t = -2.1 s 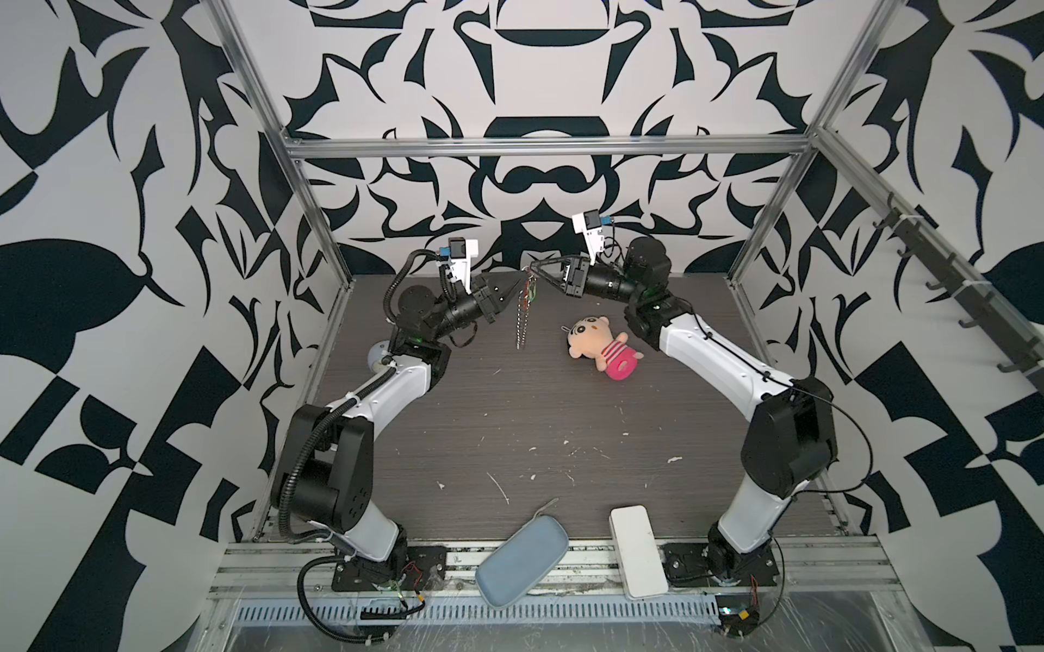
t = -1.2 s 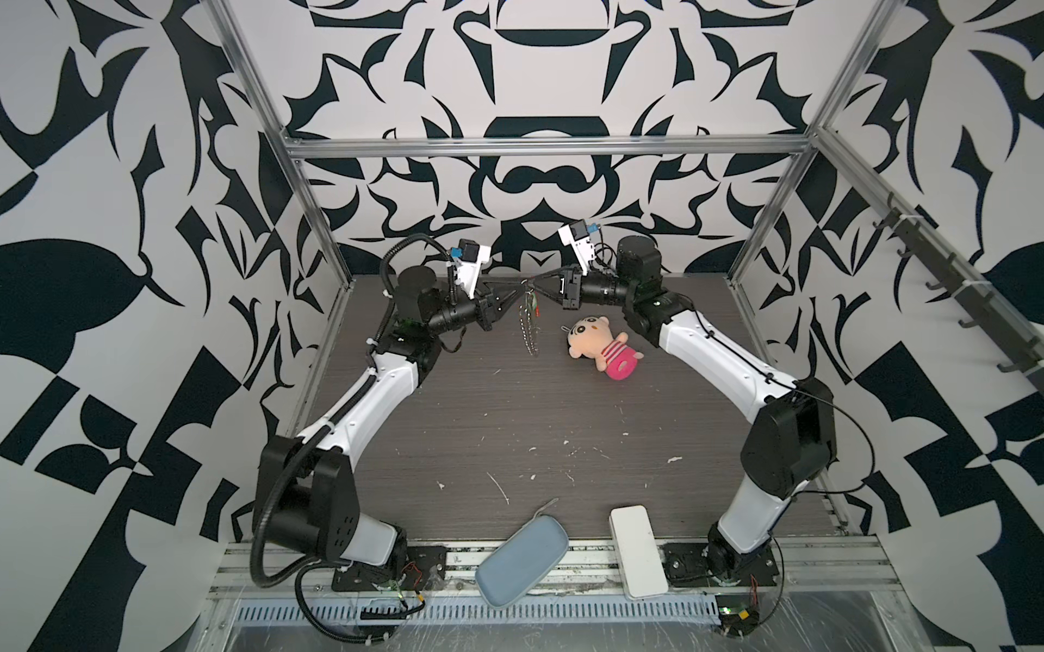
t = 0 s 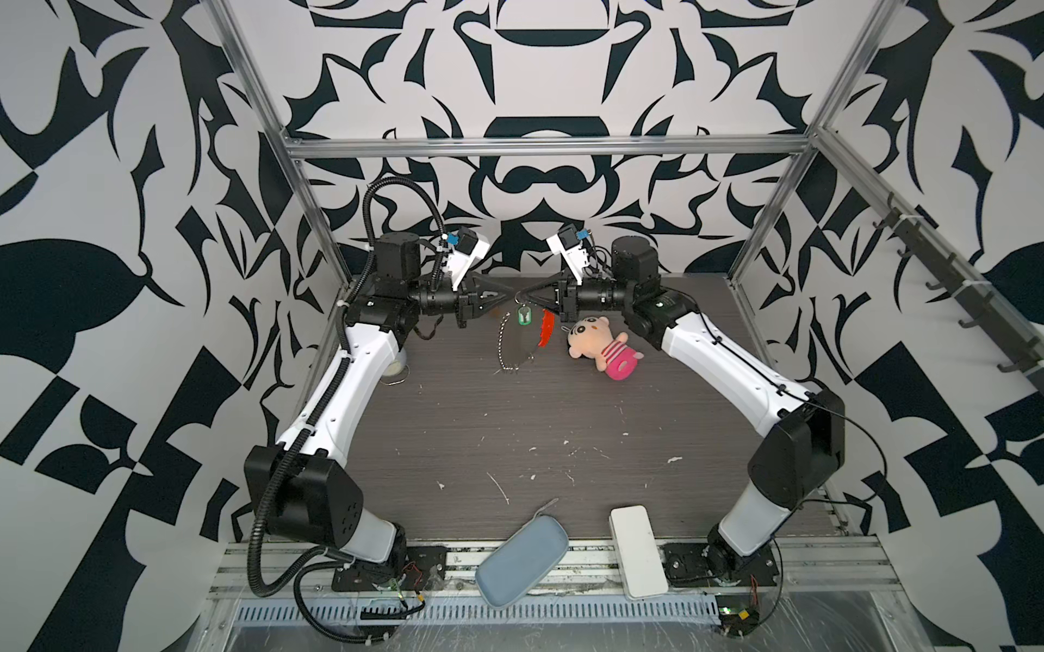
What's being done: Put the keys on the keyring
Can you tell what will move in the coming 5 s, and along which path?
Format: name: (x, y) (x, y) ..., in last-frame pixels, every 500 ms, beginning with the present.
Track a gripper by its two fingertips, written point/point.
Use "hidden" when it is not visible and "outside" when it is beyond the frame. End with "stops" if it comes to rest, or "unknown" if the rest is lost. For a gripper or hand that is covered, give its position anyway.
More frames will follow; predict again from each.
metal keyring with red handle: (524, 334) (519, 333) (517, 333) (517, 334) (513, 331) (516, 320) (510, 302) (507, 302) (516, 317) (519, 313) (520, 307)
key with green tag: (524, 313) (526, 311) (526, 309) (524, 308) (516, 310) (516, 299) (515, 279) (508, 267) (506, 270) (522, 292) (528, 291)
robot's left gripper: (514, 293)/(514, 294) (512, 290)/(512, 291) (507, 289)/(510, 293) (510, 291)/(511, 295) (513, 295)/(513, 295) (514, 295)/(514, 295) (513, 272)/(513, 272) stops
robot's right gripper: (522, 293)/(522, 293) (519, 294)/(519, 294) (516, 295)/(516, 295) (515, 293)/(515, 293) (512, 292)/(512, 292) (530, 289)/(533, 285) (526, 285)/(529, 281) (515, 279)/(515, 278) (510, 281)/(510, 281) (548, 264)/(548, 264) (525, 288)/(527, 285)

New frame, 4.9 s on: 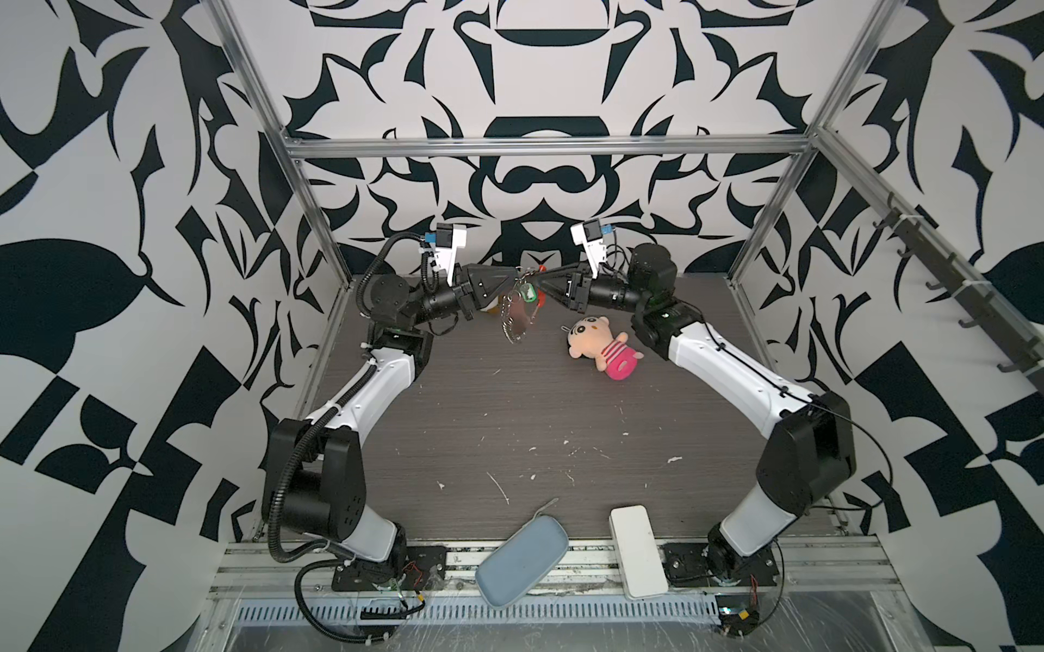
metal keyring with red handle: (522, 305) (514, 316) (517, 313) (524, 351) (561, 359) (566, 365) (563, 376) stops
key with green tag: (528, 290) (525, 297) (525, 293) (529, 337) (553, 353) (550, 367) (531, 384) stops
robot's left gripper: (516, 272)/(516, 272) (516, 271)/(516, 271) (517, 274)/(517, 274) (521, 321)/(521, 321) (550, 338)/(550, 338) (539, 370)/(540, 371) (534, 366)/(538, 368) (482, 347)/(518, 361) (438, 380)/(479, 389) (400, 388)/(444, 383) (400, 391)/(444, 386)
robot's right gripper: (531, 281)/(534, 278) (520, 292)/(523, 288) (548, 279)/(552, 275) (591, 312)/(598, 311) (599, 324)/(607, 322) (600, 327)/(608, 325) (604, 333)/(613, 331) (615, 337)/(625, 336) (636, 374)/(646, 373) (646, 366)/(659, 366) (698, 377)/(717, 380)

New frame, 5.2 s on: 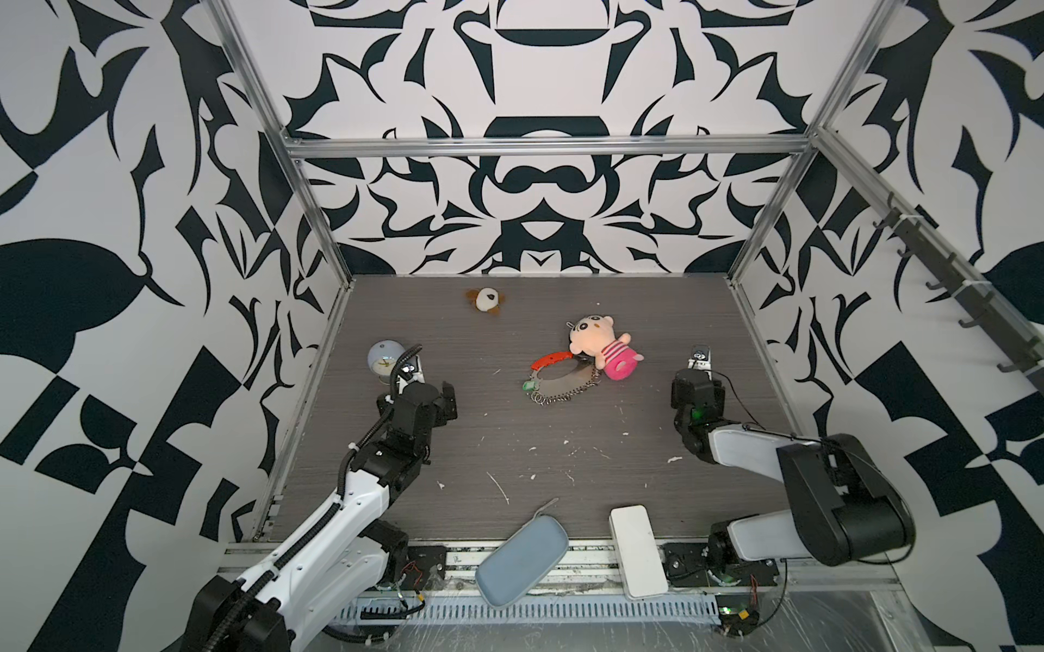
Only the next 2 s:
robot's left gripper: (399, 390)/(444, 384) (400, 392)/(445, 387) (374, 400)/(419, 385) (360, 387)/(403, 379) (370, 385)/(410, 376)
robot's right gripper: (693, 378)/(711, 380) (678, 376)/(701, 379) (662, 374)/(704, 377) stops

